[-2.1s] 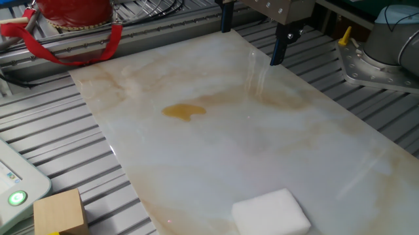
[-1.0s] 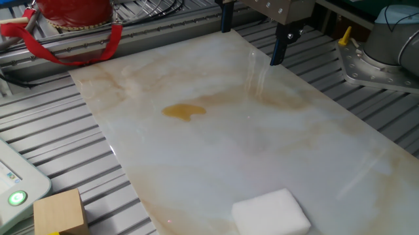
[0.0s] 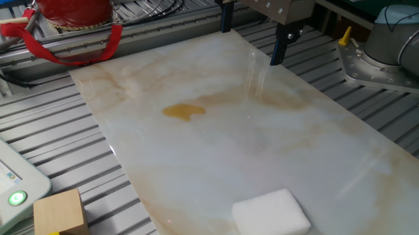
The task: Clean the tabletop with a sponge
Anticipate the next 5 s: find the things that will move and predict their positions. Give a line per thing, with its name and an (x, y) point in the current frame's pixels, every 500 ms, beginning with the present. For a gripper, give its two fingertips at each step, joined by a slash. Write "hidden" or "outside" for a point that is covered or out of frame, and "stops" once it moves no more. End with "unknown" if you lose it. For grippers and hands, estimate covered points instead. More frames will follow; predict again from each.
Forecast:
gripper: (276, 59)/(228, 28) (248, 45)/(245, 43) (236, 51)/(233, 49) (234, 52)/(231, 50) (234, 52)/(231, 50) (235, 51)/(232, 49) (238, 49)/(234, 47) (244, 49)/(241, 47) (259, 60)/(255, 58) (271, 74)/(268, 72) (269, 79)/(266, 77)

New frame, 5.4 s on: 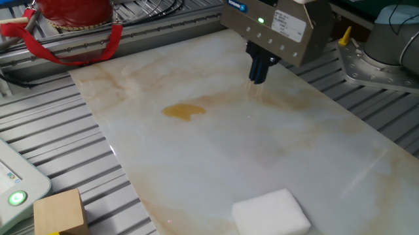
gripper: (258, 78)/(255, 76) (248, 70)/(245, 67) (248, 68)/(245, 66) (249, 103)/(246, 101) (262, 165)/(259, 162) (270, 220)/(267, 216) (269, 214)/(266, 209) (268, 205)/(266, 201) (251, 201)/(249, 197) (240, 200)/(238, 196) (247, 196)/(245, 192)

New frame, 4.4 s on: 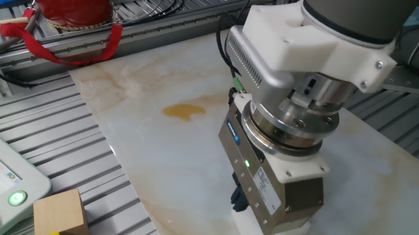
gripper: (240, 202)/(238, 198) (246, 196)/(244, 192) (248, 197)/(246, 193) (256, 203)/(255, 199) (275, 226)/(273, 221) outside outside/(285, 233) outside/(286, 232) outside/(281, 222) outside/(263, 201) outside/(249, 189)

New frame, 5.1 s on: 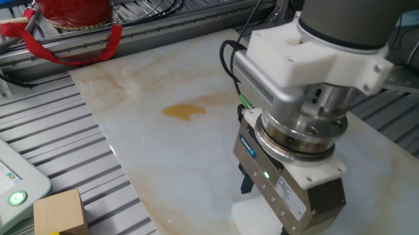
white sponge: (270, 217) (270, 217) (270, 217) (270, 217) (270, 217) (271, 217) (271, 217) (272, 217) (269, 218) (263, 221) (262, 222)
gripper: outside/(248, 188) outside/(247, 188) outside/(249, 189) (279, 229)/(257, 192) (285, 229)/(262, 192) (292, 234)/(258, 187) (294, 231)/(259, 185) (290, 224)/(264, 190) (290, 231)/(261, 192) outside/(249, 202) outside/(247, 202)

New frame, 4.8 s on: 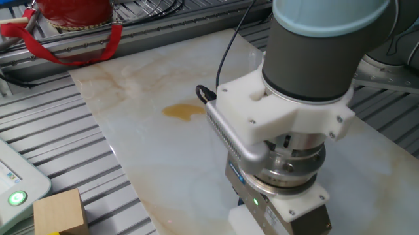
white sponge: (262, 222) (262, 223) (263, 224) (263, 225) (264, 227) (264, 229) (265, 230) hidden hidden hidden hidden
gripper: outside/(246, 204) outside/(252, 204) outside/(255, 203) (270, 232)/(260, 214) (268, 229)/(262, 216) (267, 229)/(265, 225) (268, 228)/(265, 224) outside/(269, 231) outside outside outside

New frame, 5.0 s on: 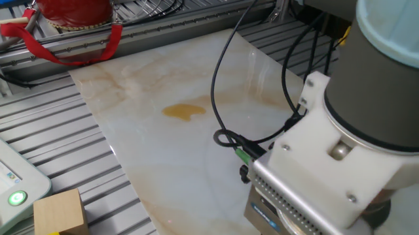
white sponge: hidden hidden hidden hidden hidden (218, 213) (211, 189) (226, 197) (248, 210) (246, 212) (240, 209)
gripper: outside outside outside outside outside (228, 212)/(224, 209) (209, 179)/(207, 176) (232, 191)/(229, 188) (246, 201)/(243, 198) (262, 212)/(257, 210) (249, 205)/(245, 202)

